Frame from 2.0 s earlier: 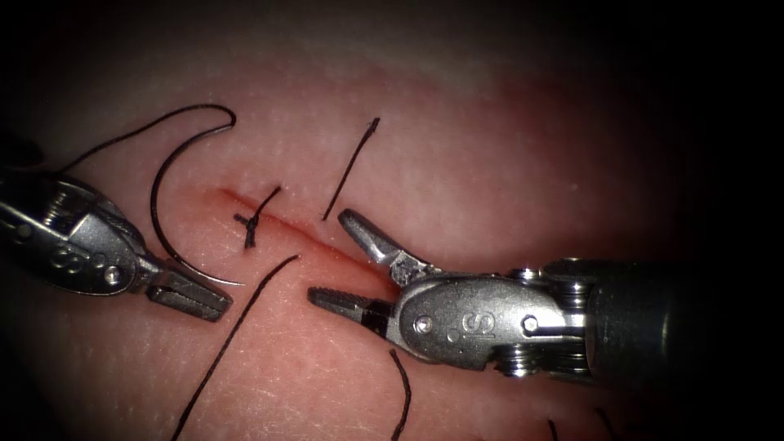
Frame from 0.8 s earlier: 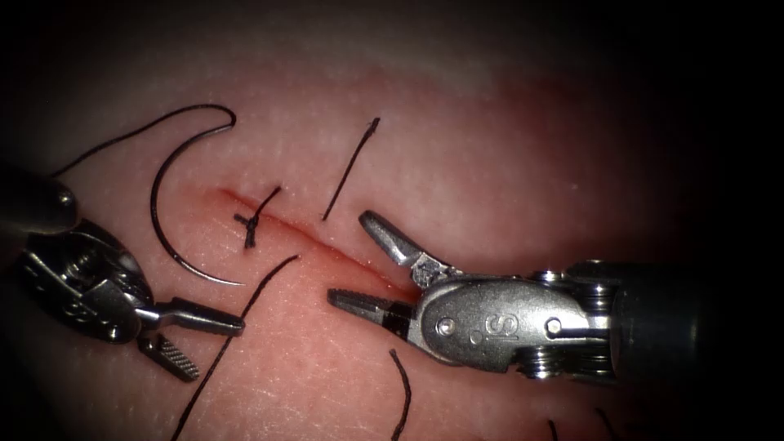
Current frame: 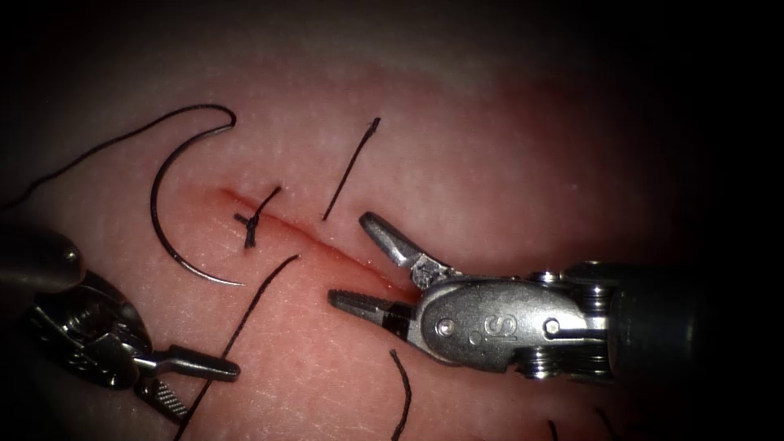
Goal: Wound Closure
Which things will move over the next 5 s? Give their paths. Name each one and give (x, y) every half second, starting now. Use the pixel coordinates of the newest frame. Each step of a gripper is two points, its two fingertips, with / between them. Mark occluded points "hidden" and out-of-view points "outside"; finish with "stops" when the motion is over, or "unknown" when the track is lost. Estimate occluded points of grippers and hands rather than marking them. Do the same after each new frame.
black suture thread: (227, 345) (217, 347) (225, 328) (264, 309) (286, 309) (292, 312) (300, 314) (309, 316) (333, 323) (324, 330) (314, 334)
left gripper: (239, 372)/(186, 419) (224, 402)/(214, 415) (250, 352)/(238, 369) (292, 322)/(279, 340) (315, 301)/(301, 320) (321, 297)/(307, 318) (329, 291)/(310, 320) (343, 276)/(303, 339) (350, 289)/(296, 383) (330, 332)/(276, 418) (298, 361)/(250, 435)
right gripper: (363, 217)/(330, 296) (363, 218)/(330, 296) (369, 209)/(336, 288) (369, 181)/(335, 262) (330, 180)/(306, 265) (297, 194)/(296, 272) (273, 208)/(288, 273) (283, 227)/(285, 249) (322, 209)/(320, 223) (327, 199)/(325, 214) (328, 196)/(326, 211)

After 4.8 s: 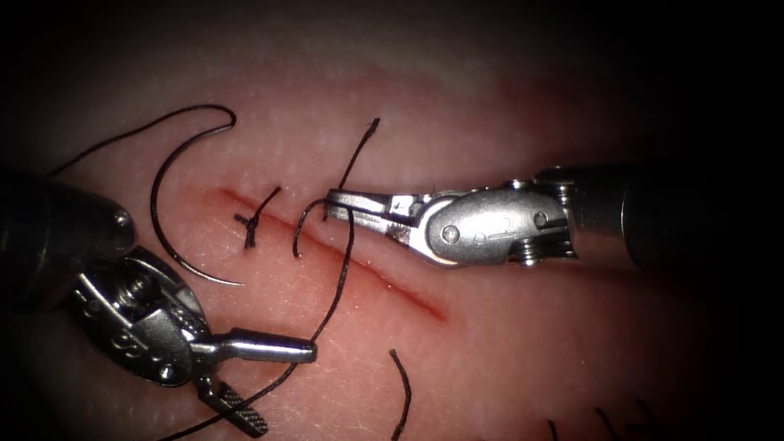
black suture thread: (317, 333) (309, 334) (314, 339) (291, 351) (269, 362) (234, 349) (196, 255) (191, 204) (190, 196) (199, 230) (214, 248)
left gripper: (315, 352)/(263, 431) (272, 375)/(230, 439) (252, 423)/(196, 439) (234, 413)/(193, 432) (216, 402)/(191, 423) (180, 367)/(168, 392) (129, 258)/(121, 289) (87, 213)/(81, 243) (75, 209)/(70, 240) (114, 247)/(109, 279) (164, 270)/(157, 301)
right gripper: (328, 196)/(326, 212) (328, 196)/(326, 211) (328, 197)/(326, 212) (329, 204)/(326, 219) (329, 211)/(327, 226) (330, 222)/(327, 236) (326, 255)/(323, 269) (336, 228)/(322, 302) (382, 184)/(362, 271) (366, 149)/(358, 187) (307, 137)/(304, 151)

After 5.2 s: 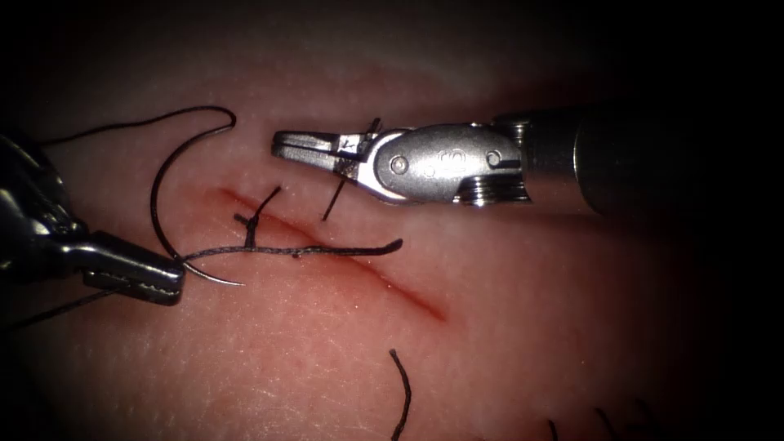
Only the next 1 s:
black suture thread: (220, 250) (211, 168) (218, 122)
left gripper: (184, 272)/(176, 303) (213, 173)/(206, 203) (239, 104)/(233, 130)
right gripper: (276, 137)/(273, 152) (239, 158)/(236, 173) (231, 175)/(229, 189)

